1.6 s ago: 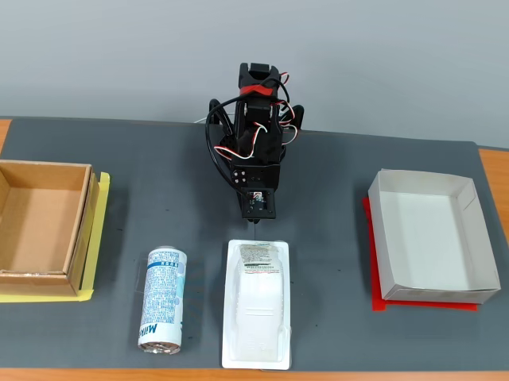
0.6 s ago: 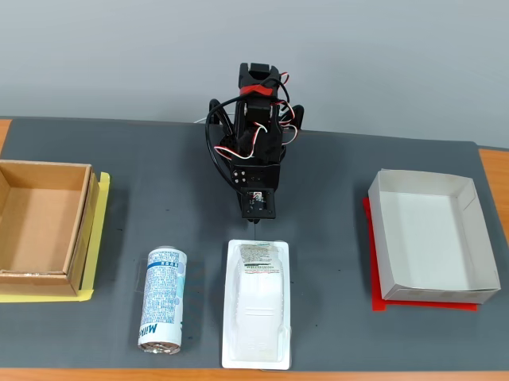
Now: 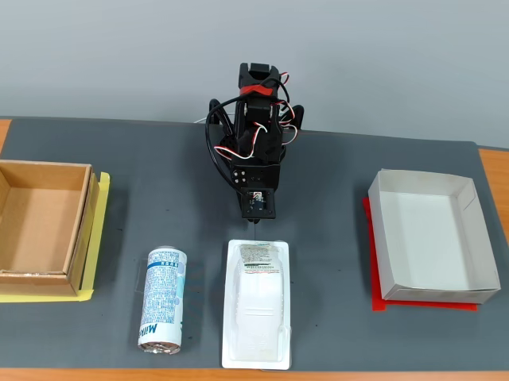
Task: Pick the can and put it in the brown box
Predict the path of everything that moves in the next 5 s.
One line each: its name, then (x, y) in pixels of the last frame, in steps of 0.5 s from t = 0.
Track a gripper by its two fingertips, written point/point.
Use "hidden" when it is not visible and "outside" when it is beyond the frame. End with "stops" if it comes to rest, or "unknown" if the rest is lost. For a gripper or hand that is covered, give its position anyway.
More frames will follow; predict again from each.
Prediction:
gripper: (253, 224)/(253, 224) (253, 224)/(253, 224) (252, 224)/(252, 224) (246, 224)/(246, 224) (208, 231)/(208, 231) (169, 258)/(166, 257) (180, 276)/(134, 267) (184, 285)/(139, 278) (183, 294)/(139, 289) (181, 305)/(136, 300) (181, 306)/(138, 301)

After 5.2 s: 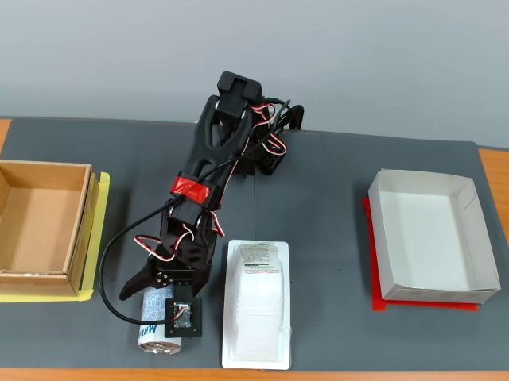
white and blue drink can: (163, 300) (159, 300) (161, 300) (139, 292) (87, 256) (23, 206) (12, 206) (9, 219) (17, 229) (21, 230) (16, 230)
gripper: (179, 308)/(136, 303) (178, 308)/(141, 304) (173, 309)/(153, 306) (168, 305)/(148, 302) (94, 265)/(72, 258) (34, 205)/(13, 193) (20, 219)/outside (18, 214)/outside (43, 219)/(14, 205) (121, 176)/(121, 175) (232, 180)/(231, 180)

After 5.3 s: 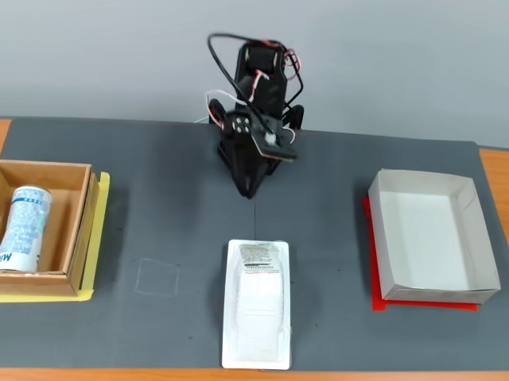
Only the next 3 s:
white and blue drink can: (25, 230) (14, 230) (24, 230) stops
gripper: (247, 196)/(247, 196) (250, 220)/(249, 220) (256, 232)/(255, 232) (256, 225)/(256, 225) stops

